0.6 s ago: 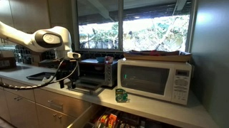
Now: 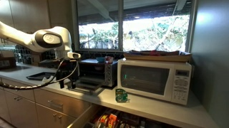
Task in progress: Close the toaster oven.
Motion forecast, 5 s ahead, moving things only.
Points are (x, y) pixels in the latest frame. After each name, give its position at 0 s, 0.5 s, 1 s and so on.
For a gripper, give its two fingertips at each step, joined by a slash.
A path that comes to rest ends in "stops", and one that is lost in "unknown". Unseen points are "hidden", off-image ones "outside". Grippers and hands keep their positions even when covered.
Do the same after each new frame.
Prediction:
toaster oven glass door: (85, 86) (85, 86) (85, 86) (85, 86) (85, 86) (85, 86) (85, 86) (85, 86) (85, 86) (85, 85) (86, 81)
gripper: (74, 88)/(63, 88) (74, 88)/(63, 88) (87, 95)/(77, 90) (91, 96)/(84, 88) (93, 93)/(86, 85) (95, 91)/(89, 82) (95, 95)/(89, 86) (95, 94)/(90, 85) (95, 94)/(91, 84) (94, 89)/(91, 80) (95, 80)/(91, 71)

